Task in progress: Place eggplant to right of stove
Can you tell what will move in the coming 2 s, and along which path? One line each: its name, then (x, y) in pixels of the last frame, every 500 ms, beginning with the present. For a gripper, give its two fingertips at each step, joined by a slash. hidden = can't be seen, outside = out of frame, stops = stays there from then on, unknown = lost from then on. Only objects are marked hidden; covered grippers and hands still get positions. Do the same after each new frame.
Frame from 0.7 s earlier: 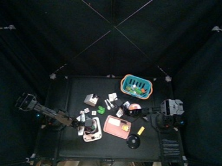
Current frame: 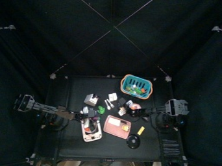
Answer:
purple toy eggplant: (96, 119) (102, 97) (106, 86) hidden hidden
left gripper: (95, 116)/(94, 121) (101, 95)/(102, 99) (104, 85)/(106, 88) (103, 84)/(106, 88) (102, 84)/(105, 88)
right gripper: (123, 102)/(118, 108) (130, 101)/(123, 107) stops

